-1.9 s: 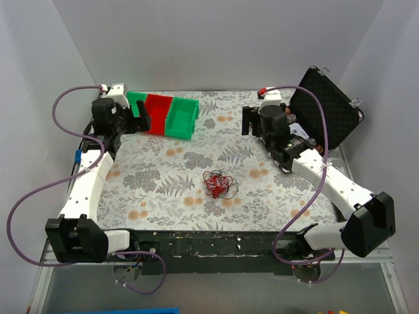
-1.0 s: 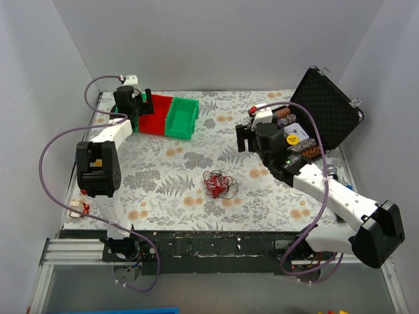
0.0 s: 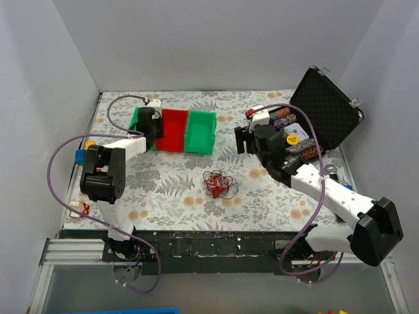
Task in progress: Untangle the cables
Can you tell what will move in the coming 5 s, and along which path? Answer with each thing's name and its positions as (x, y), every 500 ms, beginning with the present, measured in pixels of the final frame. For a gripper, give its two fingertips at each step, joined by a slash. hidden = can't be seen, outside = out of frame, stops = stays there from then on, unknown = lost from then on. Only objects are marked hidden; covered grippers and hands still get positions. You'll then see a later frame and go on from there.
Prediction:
green and red three-bin tray: (173, 130) (188, 138) (203, 144) stops
red cable bundle: (217, 184) (217, 184) (217, 184) (215, 185) (215, 186) (217, 190) (209, 196) (202, 198) (201, 198) (201, 198) (202, 194)
thin black cable: (218, 181) (218, 181) (218, 181) (216, 182) (216, 184) (218, 187) (210, 193) (203, 194) (202, 194) (202, 194) (202, 190)
thin black cable: (222, 184) (222, 184) (222, 184) (220, 186) (219, 188) (220, 191) (213, 196) (207, 198) (206, 198) (206, 198) (206, 194)
thin black cable: (223, 186) (223, 186) (223, 186) (221, 188) (220, 190) (222, 193) (215, 198) (209, 200) (209, 200) (209, 200) (207, 196)
robot's left gripper: (156, 129)/(161, 129) (171, 138)/(176, 138) (185, 153)/(199, 153) (184, 155)/(206, 157) (202, 169)/(213, 184) (215, 182)/(216, 187) (200, 194)/(200, 196) (192, 186)/(197, 197) (192, 181)/(194, 188) (195, 186)/(195, 187) (197, 180)/(197, 181)
robot's right gripper: (238, 138)/(258, 132) (233, 147)/(251, 141) (227, 181)/(242, 173) (214, 198)/(223, 188) (224, 180)/(233, 172) (236, 174)/(244, 171) (228, 181)/(234, 177) (219, 182)/(225, 176) (217, 181)/(222, 176) (217, 182)/(221, 176) (213, 184)/(222, 172)

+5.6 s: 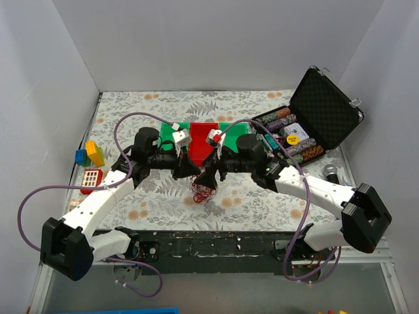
red cable bundle: (204, 190) (207, 189) (214, 196) (222, 201) stops
thin black cable: (202, 184) (205, 176) (205, 148) (205, 117) (206, 42) (185, 74) (175, 110) (176, 124) (174, 113) (172, 118) (171, 123)
thin black cable: (205, 189) (207, 188) (216, 194) (224, 199) (220, 201) (226, 200) stops
thin black cable: (206, 192) (208, 191) (218, 197) (228, 203) (231, 206) stops
robot's left gripper: (201, 171)/(201, 172) (206, 156)/(206, 157) (206, 120)/(206, 121) (189, 50)/(190, 52) outside (157, 37)/(159, 38) (163, 90)/(165, 90) (164, 102)/(165, 102) (156, 89)/(157, 90) (156, 96)/(157, 97) (152, 101)/(153, 101)
robot's right gripper: (194, 180)/(201, 164) (196, 187)/(204, 174) (203, 195)/(210, 183) (206, 197)/(214, 186) (207, 200)/(215, 190) (209, 198)/(216, 188) (214, 199)/(220, 189) stops

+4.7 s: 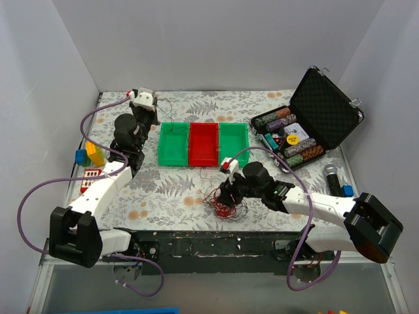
thin black cable: (172, 122) (170, 124) (170, 136) (173, 144) stops
robot's left gripper: (155, 98)/(156, 98) (147, 100)/(149, 101) (154, 110)/(155, 111) (174, 127)/(175, 128) (178, 135)/(181, 138) (172, 128)/(187, 141) (194, 137)/(205, 156) (210, 152)/(215, 164) (212, 163)/(213, 163) (211, 155)/(211, 156) (206, 163)/(209, 174)
robot's right gripper: (216, 200)/(221, 191) (216, 200)/(221, 192) (217, 200)/(221, 193) (217, 198)/(222, 191) (217, 197)/(223, 189) (220, 193)/(225, 185) (226, 182)/(233, 175) (229, 180)/(236, 174) stops

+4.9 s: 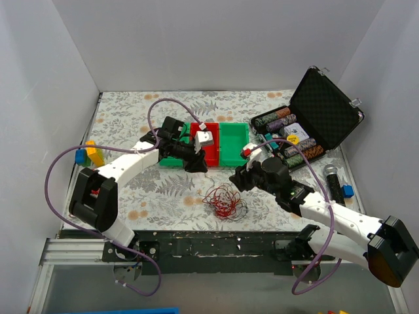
red cable bundle: (223, 203) (223, 203) (223, 203) (223, 203) (224, 203) (225, 201) (217, 179) (214, 175) (220, 190) (224, 193) (226, 196)
thin black cable: (227, 199) (227, 197) (227, 194) (227, 190) (227, 179) (226, 172) (223, 146) (223, 133) (227, 131) (225, 128) (207, 103)
thin black cable: (232, 208) (232, 208) (232, 208) (232, 208) (232, 208) (233, 206) (215, 179) (211, 173) (219, 184) (221, 186) (217, 186)
robot's left gripper: (207, 166)/(208, 171) (210, 158)/(214, 175) (224, 160)/(226, 175) (226, 166)/(226, 167) (222, 145)/(223, 146) (221, 135)/(221, 136) (225, 102)/(226, 103) (226, 82)/(227, 84) (226, 89)/(226, 91) (226, 90)/(226, 92) (223, 63)/(223, 65)
robot's right gripper: (229, 177)/(237, 171) (230, 176)/(238, 170) (240, 168)/(249, 163) (241, 168)/(252, 162) (229, 174)/(244, 164) (213, 180)/(224, 167) (208, 187)/(217, 174) (213, 189)/(221, 178) (214, 174)/(226, 157) (196, 172)/(206, 154) (196, 178)/(200, 170)

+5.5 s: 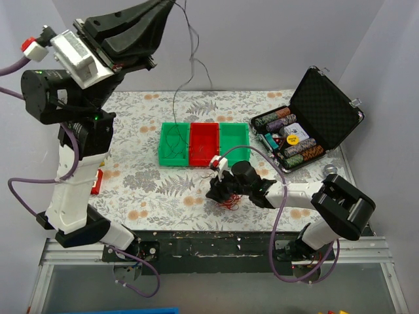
thin black cable: (187, 75) (187, 81) (182, 106) (174, 110) (169, 114) (171, 118) (178, 117) (186, 114) (177, 118) (165, 122) (165, 125)
thin black cable: (212, 186) (209, 194) stops
robot's left gripper: outside outside (176, 65)/(178, 66) (163, 65)/(164, 65) (155, 67)/(157, 67) (160, 80)/(161, 80) (170, 74)/(171, 74) (183, 74)/(184, 74) (165, 80)/(166, 80) (142, 87)/(144, 87) (145, 90)/(146, 90)
robot's right gripper: (206, 195)/(210, 189) (208, 194)/(212, 190) (215, 193)/(217, 190) (217, 194)/(218, 192) stops

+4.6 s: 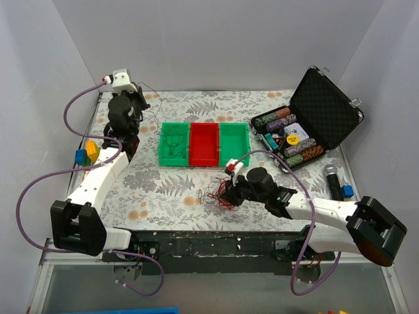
thin black cable: (162, 122) (167, 127) (174, 133) (176, 141) (176, 146) (175, 144) (175, 143) (175, 141) (174, 139) stops
thin black cable: (210, 196) (210, 196) (210, 196) (210, 196) (210, 196) (210, 196) (210, 196) (210, 196) (210, 196) (210, 193) (208, 183)
robot's left gripper: (139, 87)/(141, 87) (148, 92)/(149, 92) (168, 103)/(169, 104) (175, 119)/(176, 119) (181, 132)/(182, 133) (180, 130)/(186, 135) (175, 126)/(186, 135) (194, 130)/(202, 152) (205, 183)/(202, 200) (209, 197)/(208, 198) (212, 177)/(212, 179)
robot's right gripper: (219, 195)/(221, 194) (219, 196)/(221, 194) (220, 195)/(221, 193) (221, 193)/(223, 191) (222, 192)/(223, 190) (222, 191)/(224, 189) (222, 191)/(224, 189) (223, 191)/(225, 189) (224, 187)/(226, 185) (227, 188)/(228, 187) (227, 190)/(229, 187)

